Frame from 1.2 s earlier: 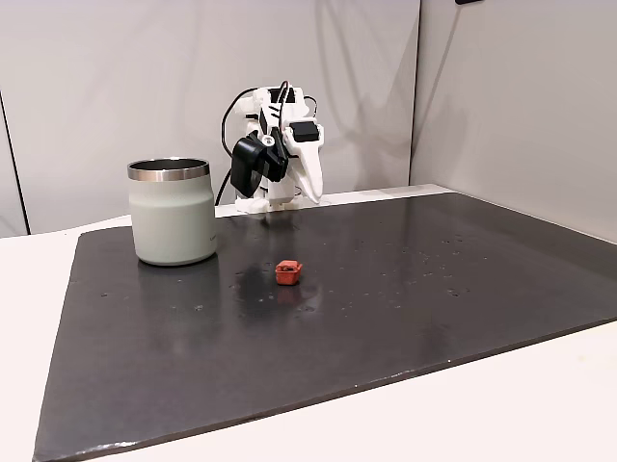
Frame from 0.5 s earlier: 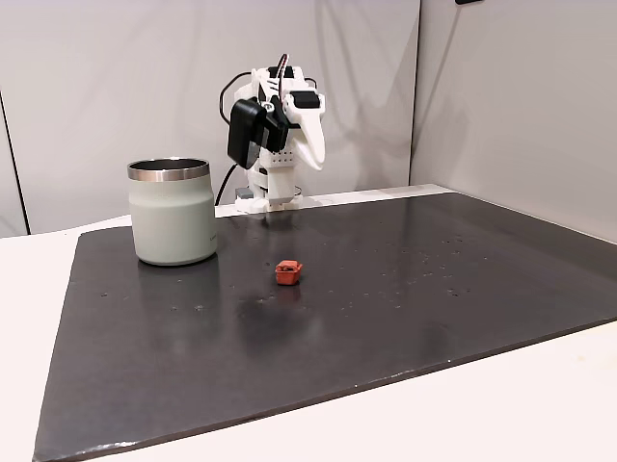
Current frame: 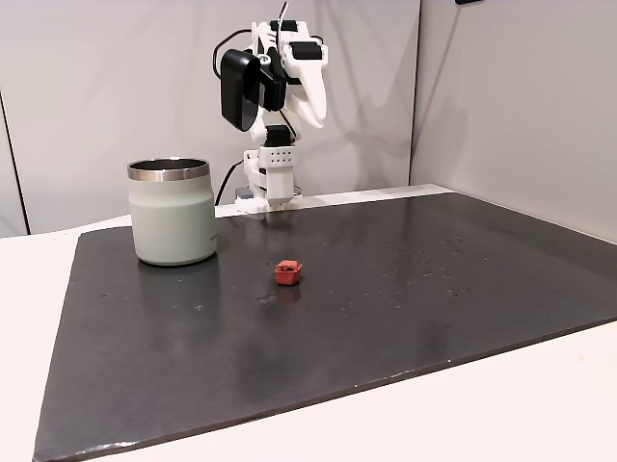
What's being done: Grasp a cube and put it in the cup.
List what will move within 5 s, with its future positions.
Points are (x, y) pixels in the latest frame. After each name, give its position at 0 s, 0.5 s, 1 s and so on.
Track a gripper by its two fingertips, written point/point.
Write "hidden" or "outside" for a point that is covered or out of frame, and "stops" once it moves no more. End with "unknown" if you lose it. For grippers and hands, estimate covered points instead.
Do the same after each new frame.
small red cube: (288, 272) (288, 272) (288, 272) (288, 272) (288, 272) (288, 272) (288, 272) (284, 276) (281, 279) (279, 275) (275, 261)
white robot gripper: (323, 120)/(321, 128) (320, 128)/(318, 135) (312, 170)/(311, 174) (302, 199)/(301, 199) (290, 221)/(292, 217) (276, 232)/(287, 225) (271, 256)/(284, 244) (279, 282)/(290, 263) (286, 294)/(295, 272) (285, 290)/(292, 273) (282, 275)/(286, 265)

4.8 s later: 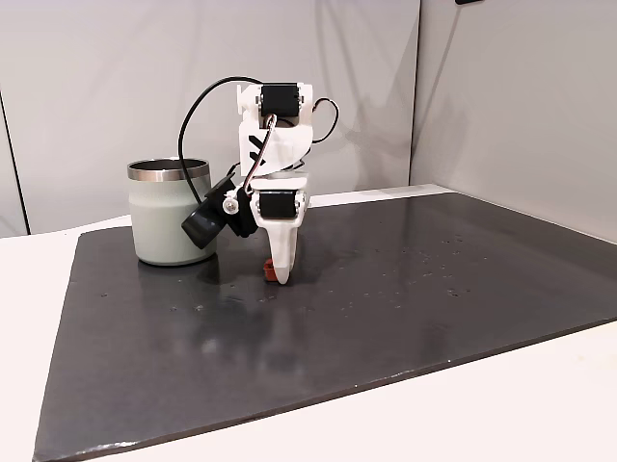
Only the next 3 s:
small red cube: (277, 269) (273, 249) (300, 138) (279, 106) (238, 120) (198, 135) (166, 146)
white robot gripper: (283, 284)/(287, 273) (279, 263)/(283, 253) (310, 143)/(304, 142) (289, 108)/(285, 112) (246, 125)/(246, 126) (203, 141)/(208, 140) (169, 155)/(176, 151)

